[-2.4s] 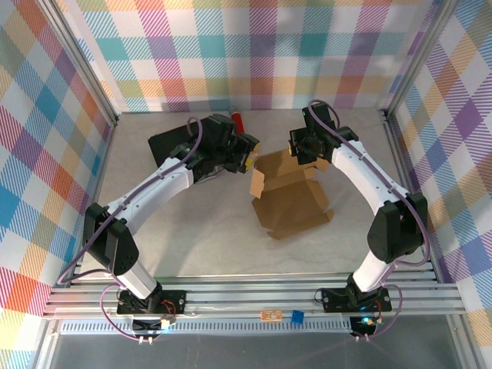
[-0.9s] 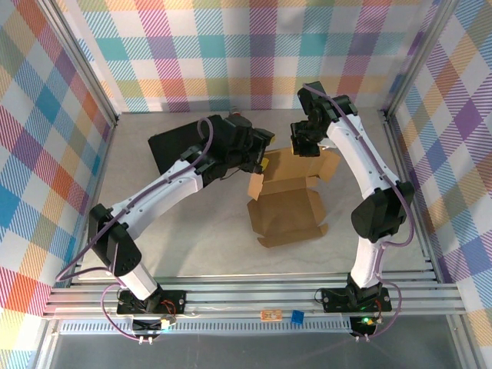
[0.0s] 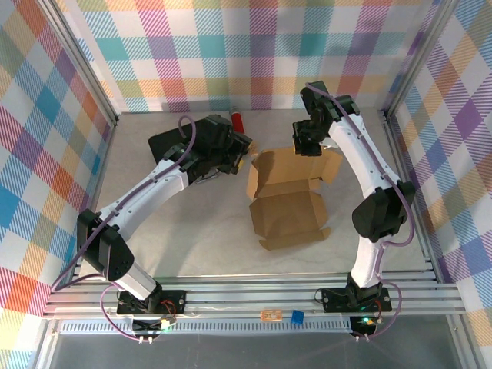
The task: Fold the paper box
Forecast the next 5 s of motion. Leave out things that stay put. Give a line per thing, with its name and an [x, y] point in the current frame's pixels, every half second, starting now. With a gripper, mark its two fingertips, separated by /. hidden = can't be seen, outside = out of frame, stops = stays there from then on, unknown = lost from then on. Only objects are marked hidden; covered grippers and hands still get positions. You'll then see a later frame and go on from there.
brown cardboard box: [291, 197] [294, 201] [286, 182] [278, 165] [278, 165] [277, 162] [276, 161] [275, 159] [274, 157] stops
robot's left gripper: [242, 160]/[249, 145] [239, 159]/[247, 147] [222, 161]/[231, 152] [221, 182]/[226, 181] [229, 177]/[238, 181] [235, 169]/[243, 173] [238, 168]/[246, 172] [239, 163]/[249, 167] [237, 160]/[246, 164] [235, 160]/[244, 163] [234, 158]/[242, 161]
robot's right gripper: [296, 150]/[296, 150] [289, 153]/[289, 153] [276, 138]/[276, 138] [269, 136]/[269, 136] [268, 137]/[268, 137] [267, 131]/[267, 131] [266, 134]/[266, 134] [267, 134]/[267, 134] [266, 131]/[266, 131] [261, 129]/[261, 129] [261, 130]/[261, 130]

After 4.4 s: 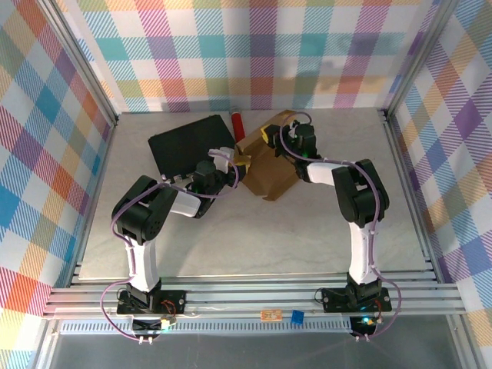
brown cardboard box: [273, 155] [273, 155] [272, 154] [274, 155] [277, 158] [281, 162] [279, 178] [274, 198] [272, 201] [270, 203] [267, 203]
robot's left gripper: [235, 160]/[244, 163] [234, 160]/[242, 162] [235, 155]/[244, 157] [241, 155]/[241, 156] [242, 153]/[242, 153] [245, 147]/[245, 147] [240, 159]/[240, 159] [232, 190]/[232, 190] [232, 204]/[232, 204] [231, 208]/[235, 208] [232, 209]/[233, 209]
robot's right gripper: [262, 130]/[262, 130] [261, 130]/[261, 130] [262, 130]/[262, 130] [266, 130]/[266, 130] [267, 131]/[267, 138] [296, 111]/[300, 126] [311, 133]/[322, 145] [302, 153]/[312, 162] [291, 160]/[301, 168] stops

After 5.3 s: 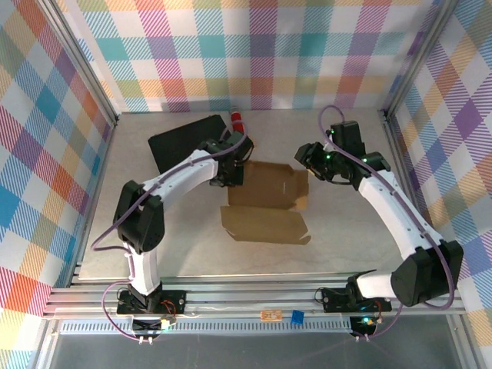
brown cardboard box: [266, 202] [257, 189] [251, 179] [252, 180] [252, 179] [251, 180] [251, 179] [250, 178] [243, 179] [246, 177] [251, 169]
robot's left gripper: [228, 182]/[229, 182] [216, 148]/[216, 148] [214, 145]/[214, 146] [215, 146]/[216, 146] [216, 146]/[217, 146] [216, 145]/[216, 145] [216, 144]/[216, 144] [216, 142]/[216, 143] [215, 139]/[216, 139] [214, 141]/[214, 141] [211, 142]/[211, 142]
robot's right gripper: [297, 157]/[306, 165] [300, 128]/[307, 138] [288, 129]/[294, 141] [280, 127]/[284, 137] [281, 130]/[281, 130] [297, 151]/[302, 160] [282, 176]/[288, 181] [279, 170]/[279, 170] [268, 172]/[268, 172] [255, 175]/[261, 174] [310, 115]/[320, 120]

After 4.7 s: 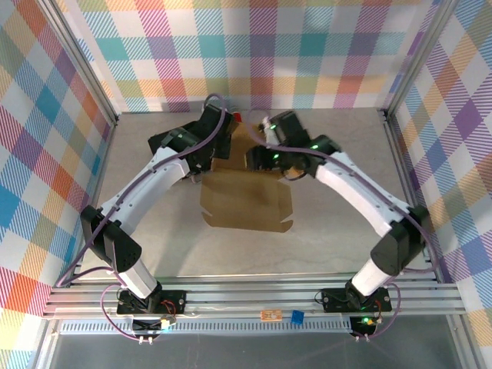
brown cardboard box: [248, 175] [252, 165] [254, 167] [256, 165] [272, 165] [278, 155] [279, 152] [278, 154] stops
robot's left gripper: [215, 142]/[215, 142] [214, 142]/[215, 142] [218, 146]/[219, 146] [221, 148]/[221, 148] [234, 166]/[234, 165] [249, 153]/[249, 153] [253, 154]/[253, 154] [254, 152]/[254, 152] [253, 152]/[254, 152] [252, 156]/[252, 156] [248, 155]/[248, 155]
robot's right gripper: [250, 160]/[263, 159] [312, 127]/[321, 132] [296, 141]/[301, 142] [280, 133]/[280, 133] [242, 121]/[258, 110] [306, 76]/[324, 78] [322, 100]/[326, 106] [307, 107]/[312, 111] [298, 118]/[305, 120] [291, 125]/[300, 123] [294, 128]/[305, 125]

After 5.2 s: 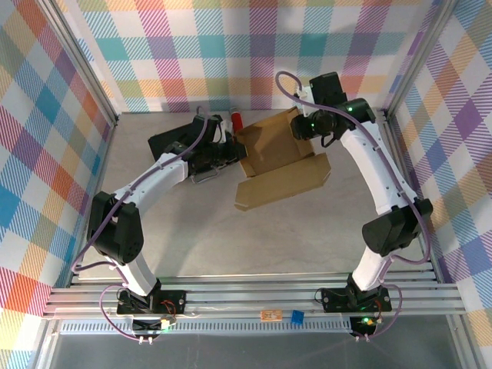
brown cardboard box: [280, 157] [281, 160] [281, 160] [281, 160] [279, 160] [277, 161] [272, 162] [266, 165] stops
robot's left gripper: [247, 155]/[247, 154] [244, 156]/[245, 156] [244, 152]/[244, 152] [242, 152]/[242, 152] [241, 153]/[241, 153] [241, 150]/[241, 150] [236, 148]/[236, 148] [230, 154]/[233, 153] [228, 151]/[240, 148] [227, 160]/[238, 158] [233, 162]/[233, 162]
robot's right gripper: [296, 129]/[305, 126] [303, 132]/[303, 132] [304, 130]/[304, 130] [305, 129]/[305, 129] [301, 135]/[307, 133] [305, 135]/[306, 135] [303, 130]/[303, 130] [296, 135]/[296, 135] stops

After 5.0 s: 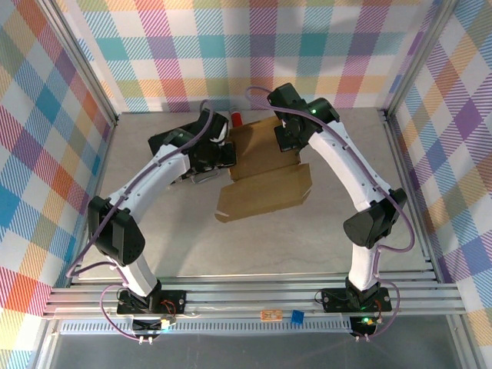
brown cardboard box: [264, 167] [264, 168] [265, 169] [269, 172] [281, 169] [290, 176] [289, 175] [287, 173] [284, 171] [281, 163] [280, 165]
robot's left gripper: [232, 162]/[233, 162] [229, 159]/[229, 159] [228, 157]/[229, 157] [224, 146]/[241, 143] [203, 135]/[215, 124] [229, 157]/[240, 147] [250, 161]/[270, 154] [256, 156]/[272, 157] [259, 155]/[259, 155] [247, 152]/[247, 152] [257, 150]/[257, 150]
robot's right gripper: [295, 138]/[295, 138] [294, 139]/[295, 139] [295, 139]/[296, 139] [298, 149]/[299, 149] [327, 165]/[328, 165] [318, 207]/[318, 208] [311, 205]/[311, 205] [306, 205]/[306, 206] [294, 194]/[299, 212] [300, 163]/[312, 182] [283, 180]/[294, 205]

